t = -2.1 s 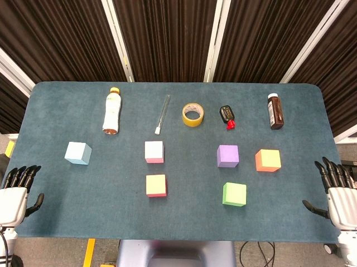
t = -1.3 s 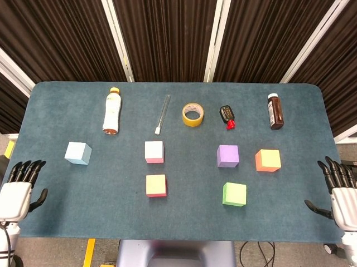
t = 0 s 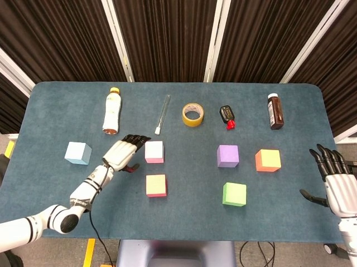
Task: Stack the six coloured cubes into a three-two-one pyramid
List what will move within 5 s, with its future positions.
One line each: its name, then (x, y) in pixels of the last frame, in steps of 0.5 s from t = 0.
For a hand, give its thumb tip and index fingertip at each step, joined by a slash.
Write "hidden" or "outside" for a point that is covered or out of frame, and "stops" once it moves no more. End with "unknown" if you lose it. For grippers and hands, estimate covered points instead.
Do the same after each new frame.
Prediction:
pink cube: (155, 152) (155, 152) (155, 152) (158, 152) (163, 153) stops
purple cube: (228, 156) (228, 156) (228, 156) (228, 156) (228, 156) (228, 156) (228, 156) (227, 156) (225, 155) (206, 153) (189, 153)
left robot hand: (138, 165)/(151, 139) (151, 167)/(166, 139) (154, 161)/(165, 136) (159, 161)/(167, 141) (160, 162)/(170, 139) (147, 161)/(158, 133) (102, 155)/(105, 124) (84, 165)/(84, 133) (83, 166)/(83, 134) (79, 167)/(78, 135) (77, 169)/(76, 138)
right robot hand: (301, 190)/(310, 150) (301, 190)/(310, 149) (302, 189)/(311, 149) (301, 189)/(310, 149) (297, 189)/(305, 149) (285, 186)/(289, 147) (255, 172)/(251, 137) (235, 167)/(231, 138) (225, 164)/(224, 142) (206, 162)/(205, 140) (189, 162)/(188, 140)

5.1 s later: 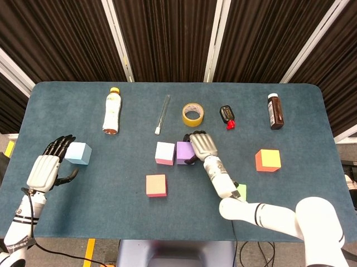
right robot hand: (185, 162)/(184, 140) (181, 161)/(180, 139) (182, 162)/(180, 140) (182, 161)/(181, 139) (181, 161)/(179, 139) (182, 163)/(178, 137) (188, 163)/(182, 130) (194, 156)/(190, 123) (190, 157)/(185, 124) (205, 156)/(201, 123) (258, 158)/(259, 127)

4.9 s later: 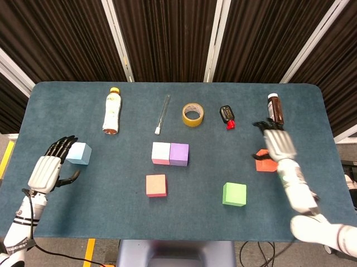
orange cube: (268, 160) (268, 160) (268, 160) (247, 156) (217, 154) (205, 156) (204, 157) (202, 157) (199, 157) stops
right robot hand: (253, 155)/(253, 124) (281, 169)/(281, 141) (269, 170)/(267, 147) (246, 165)/(244, 143) (217, 162)/(215, 140) (205, 165)/(203, 143) (204, 165)/(202, 144) (202, 166)/(201, 144) (199, 166)/(199, 145) stops

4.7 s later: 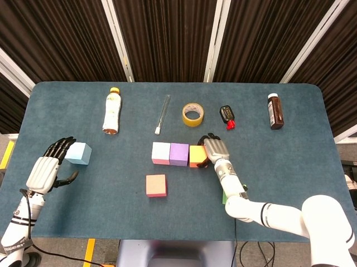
left robot hand: (77, 171)/(76, 140) (76, 171)/(75, 140) (76, 171)/(75, 140) (76, 172)/(75, 140) (76, 172)/(74, 140) (76, 172)/(75, 140) (77, 171)/(76, 140) (77, 170)/(75, 139) (76, 170)/(74, 139) (75, 167)/(73, 136) (77, 163)/(78, 133)
right robot hand: (197, 165)/(199, 144) (196, 165)/(197, 143) (195, 165)/(195, 142) (193, 166)/(193, 135) (191, 165)/(190, 133) (192, 165)/(190, 133) (206, 161)/(204, 127) (211, 156)/(208, 123) (208, 154)/(206, 122) (226, 152)/(226, 117) (257, 154)/(261, 113)

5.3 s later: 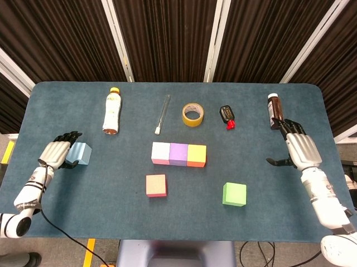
light blue cube: (78, 153) (78, 153) (80, 150) (102, 144) (138, 136) (170, 145) (168, 145) (168, 148) stops
left robot hand: (78, 162)/(82, 134) (75, 162)/(79, 135) (78, 158)/(81, 137) (98, 153)/(102, 131) (135, 145)/(141, 123) (167, 153)/(173, 130) (166, 153)/(171, 126) (166, 156)/(172, 128) (163, 156)/(174, 130) (164, 154)/(176, 131) (167, 153)/(175, 132)
right robot hand: (267, 160)/(273, 119) (266, 162)/(274, 123) (269, 168)/(277, 129) (275, 168)/(284, 129) (281, 171)/(292, 130) (282, 171)/(292, 131) (282, 172)/(292, 132) (282, 171)/(293, 131) (283, 171)/(295, 131) stops

